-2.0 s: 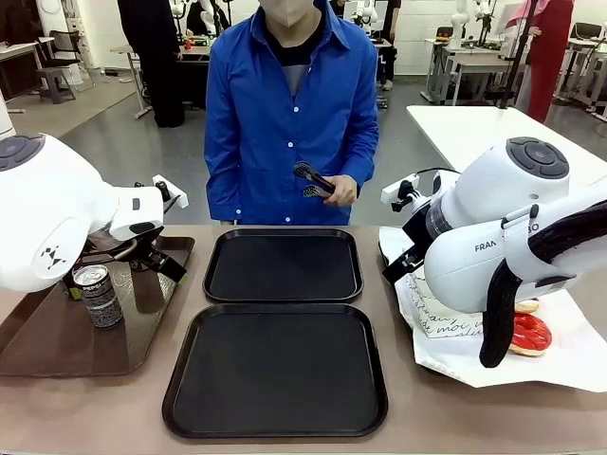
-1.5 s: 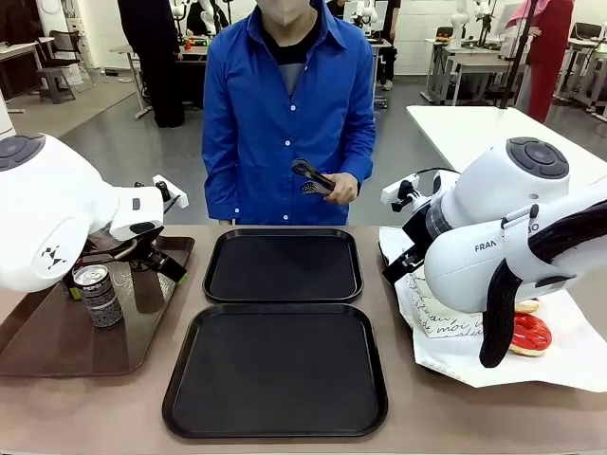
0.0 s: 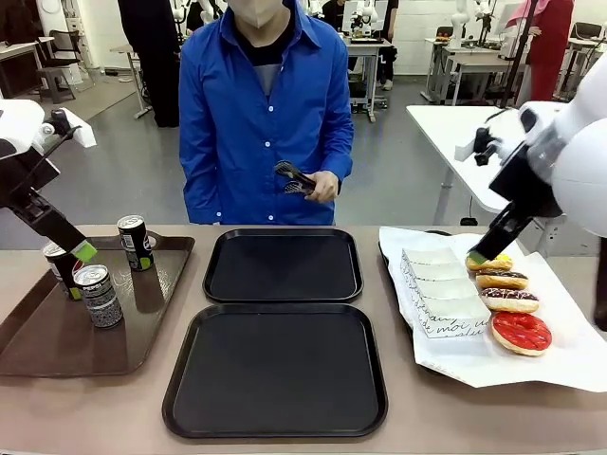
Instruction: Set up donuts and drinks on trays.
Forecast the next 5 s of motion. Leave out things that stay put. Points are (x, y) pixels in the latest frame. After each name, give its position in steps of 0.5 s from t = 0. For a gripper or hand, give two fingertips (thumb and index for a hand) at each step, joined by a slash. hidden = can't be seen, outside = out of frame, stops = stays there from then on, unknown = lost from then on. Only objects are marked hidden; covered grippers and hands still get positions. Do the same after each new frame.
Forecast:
metal serving tongs: (303, 181) (319, 184) (334, 186) (349, 189) (421, 193) (493, 196) (507, 200) (507, 203) (507, 207) (476, 203) (461, 200)
yellow glazed donut: (488, 264) (488, 264) (488, 264) (488, 264) (488, 264) (488, 264) (487, 257) (485, 248) (484, 240) (481, 218) (468, 209)
hand on the left: outside outside outside outside outside outside outside outside (268, 200)/(266, 209) (355, 220)/(348, 230) (403, 248)/(409, 256)
hand on the right: (305, 176)/(306, 196) (321, 179)/(320, 198) (336, 181)/(334, 201) (351, 183)/(348, 203) (421, 185)/(427, 202) (491, 187)/(506, 202) (504, 190)/(522, 202) (504, 192)/(522, 202) (504, 194)/(522, 203) (466, 202)/(481, 203) (448, 200)/(464, 201)
robot's left gripper: (90, 257)/(62, 231) (102, 259)/(73, 236) (89, 200)/(74, 224) (59, 200)/(44, 242) outside outside stops
robot's right gripper: (498, 230)/(471, 261) (498, 232)/(471, 262) (513, 236)/(501, 228) (541, 259)/(538, 226) (594, 249)/(603, 208) outside stops

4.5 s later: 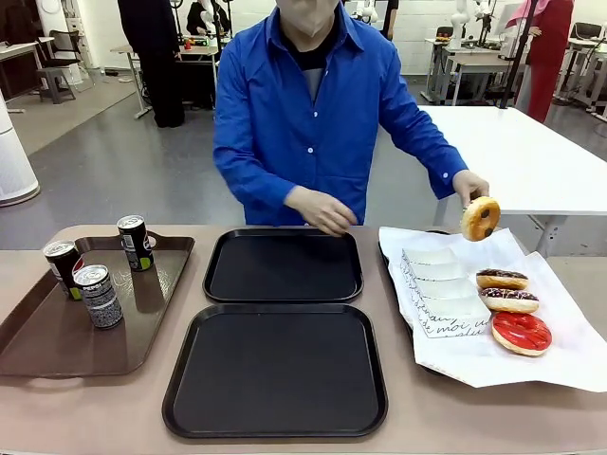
metal serving tongs: (476, 203) (461, 200) (432, 178) (373, 179) (339, 183) (347, 180) (369, 176) (391, 173) (392, 172) (378, 174) (365, 174)
yellow glazed donut: (481, 218) (468, 209) (436, 180) (347, 174) (294, 188) (293, 210) (308, 235) (322, 259) (328, 269) stops
white paper holder with script: (431, 262) (431, 262) (378, 232) (304, 218) (284, 216) (293, 228) (308, 249) (322, 270) (328, 278) stops
hand on the left: (355, 220)/(348, 230) (403, 248)/(409, 256) (356, 217)/(359, 237) (288, 199)/(284, 218) (267, 192)/(264, 210) (274, 205)/(275, 223) (287, 228)/(290, 246) (300, 251)/(305, 269) (281, 252)/(284, 267) (242, 236)/(238, 248) (218, 231)/(212, 241)
hand on the right: (466, 202)/(481, 203) (448, 200)/(464, 201) (427, 176)/(439, 185) (377, 172)/(379, 192) (343, 176)/(346, 190) (347, 174)/(351, 188) (359, 173)/(367, 188) (372, 172)/(383, 188) (371, 172)/(382, 189) (361, 172)/(370, 191) (349, 171)/(357, 191)
robot's left gripper: outside outside outside outside (67, 209)/(7, 224) (114, 227)/(60, 228) (122, 265)/(72, 260) (121, 266)/(71, 260) (117, 265)/(67, 261) (117, 276)/(69, 273) (121, 286)/(74, 285)

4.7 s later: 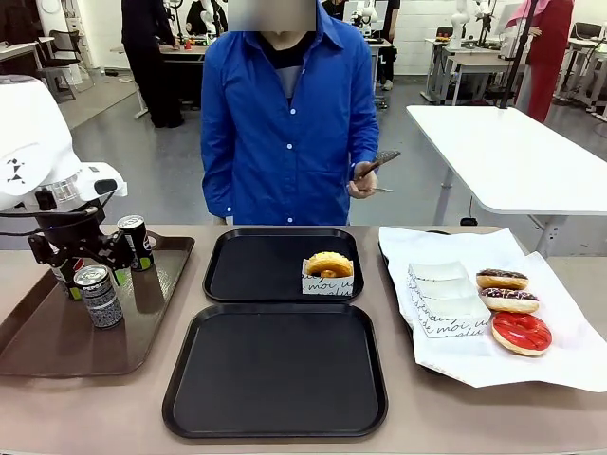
metal serving tongs: (373, 174) (360, 173) (351, 173) (392, 175) (442, 176) (509, 199) (542, 223) (548, 229) (530, 217) (484, 195) (465, 178)
chocolate glazed donut: (502, 281) (502, 281) (502, 281) (502, 281) (502, 281) (502, 281) (502, 281) (504, 277) (499, 255) (474, 211) (459, 185)
silver patterned Pepsi can: (99, 297) (99, 297) (99, 297) (97, 296) (96, 296) (66, 281) (53, 278) (102, 257) (175, 231) (159, 261) (79, 311)
hand on the left: (226, 230)/(220, 241) (214, 231)/(207, 242) (204, 232)/(197, 243) (216, 234)/(209, 244) (230, 235)/(224, 246) (240, 235)/(233, 246) (245, 232)/(238, 242) (243, 225)/(236, 235) (283, 210)/(278, 219) (372, 224)/(371, 235) (410, 254)/(411, 270)
hand on the right: (357, 172)/(365, 191) (344, 170)/(352, 190) (335, 170)/(342, 191) (378, 171)/(389, 190) (432, 172)/(446, 189) (504, 189)/(523, 202) (536, 213)/(554, 230) (544, 214)/(560, 232) (529, 202)/(544, 213) (480, 183)/(499, 195) (456, 170)/(476, 188)
robot's left gripper: (120, 282)/(73, 279) (120, 287)/(73, 286) (115, 294)/(82, 293) (114, 296)/(86, 295) (112, 294)/(83, 293) (83, 274)/(47, 273) (75, 275)/(36, 276) (115, 260)/(79, 258) (192, 226)/(162, 223) (197, 247)/(170, 246) (82, 318)/(52, 314)

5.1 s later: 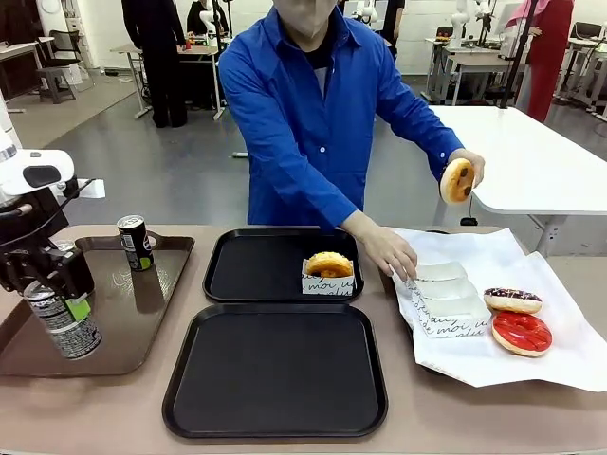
metal serving tongs: (463, 175) (450, 165) (371, 167) (357, 161) (369, 156) (397, 155) (391, 153) (377, 152) (366, 150) (354, 148) (374, 160)
chocolate glazed donut: (457, 181) (431, 159) (321, 167) (294, 190) (302, 251) (333, 361) (336, 383) stops
white paper holder with script: (438, 279) (410, 216) (313, 199) (291, 212) (302, 266) (330, 371) (335, 392) stops
silver patterned Pepsi can: (63, 320) (64, 323) (69, 315) (121, 270) (139, 254) (90, 295) (92, 290) (108, 273) (156, 258) (205, 242) (226, 246)
hand on the left: (414, 260)/(415, 277) (384, 208)/(391, 227) (293, 182)/(291, 197) (271, 188)/(270, 206) (278, 239)/(279, 260) (303, 344)/(304, 370) (277, 301)/(274, 318) (237, 222)/(230, 227) (225, 223)/(218, 229) (213, 225)/(206, 232) outside
hand on the right: (453, 168)/(473, 187) (449, 156)/(454, 178) (383, 155)/(382, 172) (371, 152)/(375, 169) (379, 150)/(389, 168) (397, 149)/(409, 168) (386, 153)/(397, 172) (368, 159)/(377, 177) (357, 158)/(366, 176) (347, 156)/(355, 174) (369, 163)/(377, 182)
robot's left gripper: (81, 316)/(51, 312) (83, 320)/(53, 316) (84, 318)/(54, 314) (136, 262)/(109, 259) (183, 239)/(158, 236) (98, 305)/(71, 293) (106, 297)/(80, 287) (126, 276)/(98, 268) (210, 219)/(185, 216) (236, 231)/(214, 228) (240, 251)/(219, 247)

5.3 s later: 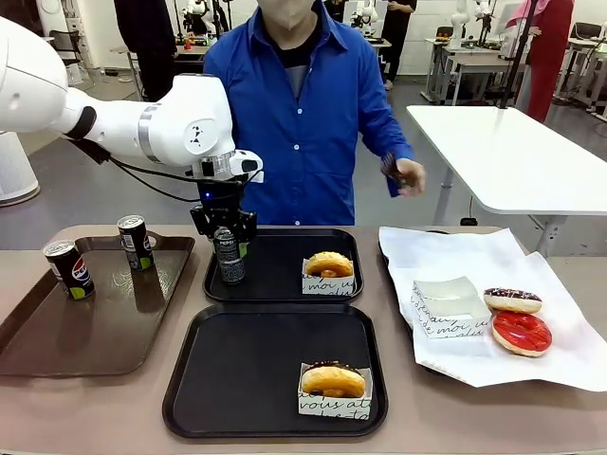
metal serving tongs: (398, 173) (473, 197) (547, 220) (549, 230) (552, 240) (535, 230) (490, 219) (445, 201) (428, 193) (429, 190) (431, 188)
chocolate donut with white sprinkles: (512, 301) (512, 301) (512, 301) (512, 298) (512, 294) (504, 278) (479, 248) (460, 203) (445, 189) (449, 185) (451, 182)
white paper holder with script: (446, 297) (446, 297) (446, 297) (446, 297) (446, 297) (446, 297) (446, 297) (446, 297) (446, 297) (445, 296) (438, 284)
hand on the left: outside outside outside outside (251, 227)/(246, 236) (244, 227)/(238, 237) (234, 227)/(228, 236) (254, 217)/(245, 228) (328, 204)/(321, 214) (405, 245)/(401, 261) (415, 268)/(411, 290)
hand on the right: (396, 171)/(403, 191) (472, 187)/(483, 208) (547, 204)/(563, 225) (547, 214)/(565, 235) (547, 224)/(566, 245) (534, 213)/(552, 229) (484, 208)/(503, 212) (433, 203)/(446, 203) (414, 199)/(426, 204) (415, 194)/(426, 200) (416, 192)/(426, 199)
robot's left gripper: (243, 256)/(220, 252) (248, 256)/(217, 250) (246, 249)/(210, 240) (223, 255)/(183, 241) (224, 255)/(185, 242) (225, 254)/(186, 240) (176, 213)/(132, 207) (73, 216)/(29, 218) (71, 213)/(27, 214) (69, 211)/(25, 212) (72, 218)/(28, 219)

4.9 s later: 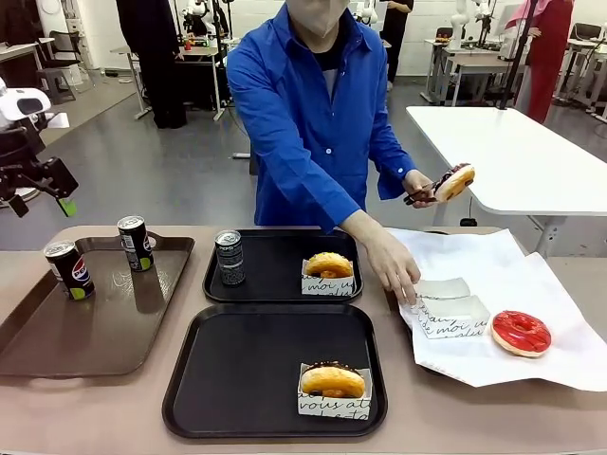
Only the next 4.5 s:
metal serving tongs: (432, 189) (424, 186) (406, 182) (362, 177) (339, 176) (351, 171) (373, 166) (395, 160) (384, 157) (365, 154)
chocolate donut with white sprinkles: (453, 183) (444, 176) (413, 172) (350, 162) (291, 177) (293, 196) (309, 215) (325, 234) (328, 238) (328, 238)
white paper holder with script: (442, 296) (421, 237) (308, 195) (272, 200) (274, 203) (288, 215) (306, 229) (324, 244) stops
hand on the left: (417, 279)/(414, 301) (404, 227)/(397, 244) (289, 178)/(286, 193) (263, 181)/(256, 196) (260, 180)/(255, 194) (267, 188)/(262, 200) (277, 198)/(272, 208) (287, 208)/(281, 216) (258, 219)/(251, 227) (218, 230)/(212, 239)
hand on the right: (417, 192)/(428, 199) (410, 191)/(421, 199) (396, 187)/(405, 200) (369, 173)/(365, 193) (348, 168)/(347, 182) (355, 165)/(357, 179) (370, 162)/(375, 177) (384, 159)/(393, 176) (371, 158)/(380, 175) (351, 158)/(360, 175)
robot's left gripper: (70, 214)/(26, 215) (81, 234)/(39, 231) (80, 243)/(39, 238) (83, 252)/(42, 247) (84, 260)/(43, 255) (87, 261)/(48, 257) (91, 262)/(54, 259) (89, 265)/(53, 261) (83, 270)/(58, 268) (79, 271)/(56, 269)

